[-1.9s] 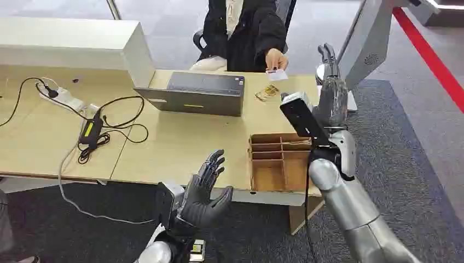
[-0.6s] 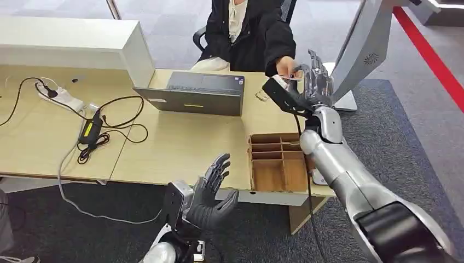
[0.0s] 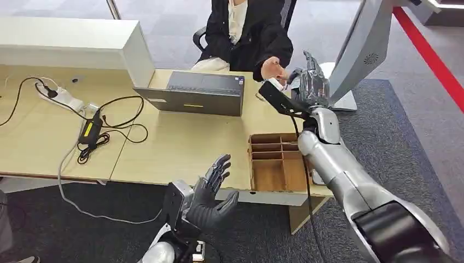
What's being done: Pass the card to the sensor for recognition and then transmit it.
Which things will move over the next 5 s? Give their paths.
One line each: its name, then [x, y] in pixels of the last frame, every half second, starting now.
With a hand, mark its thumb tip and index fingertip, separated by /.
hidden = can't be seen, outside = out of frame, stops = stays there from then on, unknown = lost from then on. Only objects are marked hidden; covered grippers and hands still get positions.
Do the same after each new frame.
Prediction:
white card: [288, 83] [310, 98] [332, 113] [354, 116] [351, 128] [347, 144] [344, 156] [343, 168] [342, 170] [343, 166] [342, 142]
left robot hand: [237, 192]/[229, 155] [230, 197]/[222, 162] [224, 203]/[215, 169] [223, 205]/[213, 170] [221, 204]/[211, 169] [220, 203]/[209, 170] [220, 203]/[209, 170] [220, 203]/[209, 171] [222, 203]/[211, 170] [225, 203]/[216, 168] [228, 202]/[220, 167]
right robot hand: [290, 84]/[291, 76] [309, 99]/[309, 92] [328, 115]/[326, 107] [349, 119]/[347, 111] [347, 131]/[346, 123] [342, 146]/[343, 139] [340, 159]/[340, 152] [339, 170]/[338, 164] [339, 172]/[337, 166] [339, 168]/[339, 161] [338, 145]/[338, 137]
human hand: [276, 61]/[283, 78] [258, 72]/[262, 84] [240, 83]/[240, 90] [237, 86]/[236, 92] [237, 86]/[236, 92] [238, 86]/[237, 92] [238, 86]/[237, 92] [238, 86]/[236, 92] [238, 86]/[237, 92] [238, 86]/[237, 92] [241, 84]/[241, 90]

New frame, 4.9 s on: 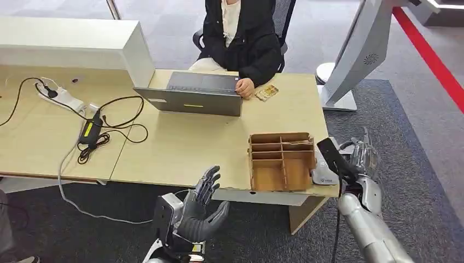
white card: [345, 149] [327, 112] [308, 86] [291, 80] [291, 84] [277, 83] [266, 90] [269, 91] [269, 91] [265, 94] [266, 93]
left robot hand: [227, 202]/[218, 167] [232, 203]/[225, 167] [238, 203]/[232, 166] [241, 204]/[237, 166] [241, 205]/[238, 168] [239, 206]/[234, 169] [234, 209]/[227, 173] [234, 209]/[228, 173] [236, 203]/[230, 169] stops
right robot hand: [341, 152]/[341, 145] [324, 116]/[323, 108] [306, 90]/[304, 82] [290, 84]/[290, 73] [289, 89]/[292, 71] [281, 93]/[286, 57] [274, 132]/[278, 91] [279, 160]/[288, 113] [286, 147]/[297, 105] [290, 150]/[299, 110] [290, 150]/[300, 111]
human hand: [238, 86]/[236, 92] [255, 75]/[261, 86] [268, 67]/[278, 81] [274, 66]/[281, 80] [286, 76]/[284, 82] [276, 76]/[275, 82] [263, 82]/[272, 89] [266, 85]/[273, 90] stops

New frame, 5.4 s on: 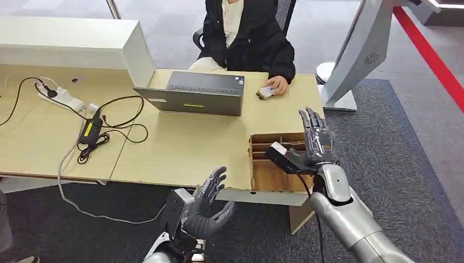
right robot hand: [291, 150]/[301, 111] [291, 149]/[301, 111] [291, 149]/[301, 110] [291, 148]/[301, 110] [294, 146]/[300, 119] [298, 143]/[298, 134] [297, 143]/[296, 135] [291, 142]/[297, 118] [289, 140]/[301, 100] [291, 143]/[299, 104] [293, 145]/[298, 116]

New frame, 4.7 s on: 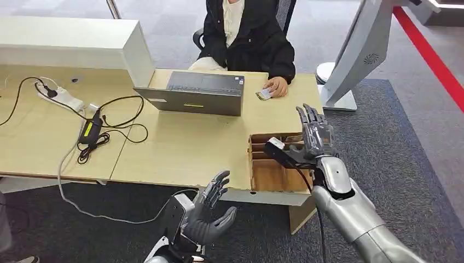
yellow patterned card: [299, 140] [299, 141] [299, 141] [299, 142] [301, 130] [303, 112] [306, 76] [312, 62] hidden hidden hidden
left robot hand: [235, 208]/[228, 172] [235, 207]/[228, 172] [235, 207]/[228, 171] [236, 209]/[231, 173] [237, 208]/[232, 171] [242, 207]/[238, 169] [249, 206]/[246, 166] [253, 206]/[251, 166] [253, 207]/[252, 167] [250, 208]/[248, 169] [241, 208]/[236, 171]
right robot hand: [291, 147]/[298, 108] [294, 144]/[298, 121] [297, 142]/[297, 134] [298, 142]/[297, 135] [301, 129]/[299, 121] [303, 111]/[301, 101] [305, 76]/[305, 66] [311, 64]/[311, 54] [314, 73]/[319, 58] [309, 90]/[322, 68] [295, 120]/[319, 92]
human hand: [264, 87]/[271, 92] [264, 87]/[271, 92] [264, 87]/[271, 92] [264, 87]/[271, 92] [263, 85]/[272, 91] [277, 74]/[277, 89] [290, 62]/[283, 86] [305, 62]/[300, 79] [315, 68]/[312, 78] [310, 74]/[307, 82] [291, 79]/[293, 86]

